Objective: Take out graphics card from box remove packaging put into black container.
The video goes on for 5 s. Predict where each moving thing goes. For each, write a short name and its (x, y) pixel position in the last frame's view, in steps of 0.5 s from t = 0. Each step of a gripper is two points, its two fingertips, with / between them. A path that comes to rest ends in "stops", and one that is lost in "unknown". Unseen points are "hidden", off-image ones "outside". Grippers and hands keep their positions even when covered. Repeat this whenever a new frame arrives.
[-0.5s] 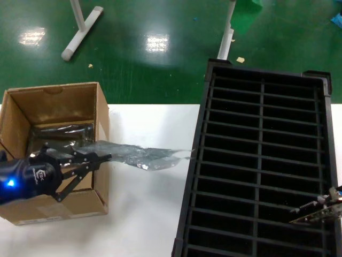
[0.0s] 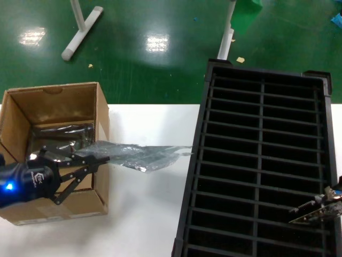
translucent antistatic bag: (134, 156) (133, 156) (132, 155) (131, 155) (130, 157) (135, 155) (147, 161) (153, 175) (134, 167) (127, 161) (138, 186)
graphics card: (320, 208) (314, 210) (309, 211) (304, 213) (290, 215) (287, 215) stops
left gripper: (110, 157)/(110, 160) (109, 157)/(109, 159) (108, 157)/(108, 159) (107, 157)/(107, 159) (109, 156)/(110, 158) (112, 155)/(113, 157) (119, 157)/(119, 160) (126, 172)/(126, 175) (116, 174)/(116, 177) (107, 170)/(107, 172) (112, 162)/(113, 185)
right gripper: (333, 200)/(335, 203) (327, 200)/(328, 203) (321, 199)/(321, 203) (314, 199)/(314, 203) (308, 170)/(313, 210) (292, 135)/(290, 192) (292, 109)/(275, 168) (291, 115)/(277, 176) stops

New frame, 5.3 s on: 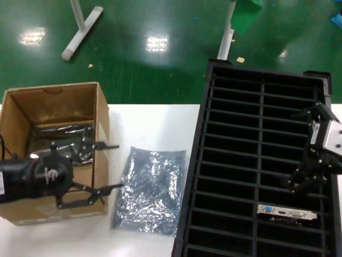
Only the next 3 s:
left gripper: (119, 147)/(123, 185) (113, 93)/(136, 149) (113, 101)/(142, 155) (108, 110)/(145, 155) (97, 120)/(142, 152) (77, 127)/(129, 147) (53, 134)/(110, 143)
right gripper: (291, 115)/(277, 176) (291, 115)/(277, 176) (269, 109)/(246, 169) (267, 98)/(232, 150) (280, 91)/(233, 133) (311, 99)/(257, 126) (337, 117)/(288, 136)

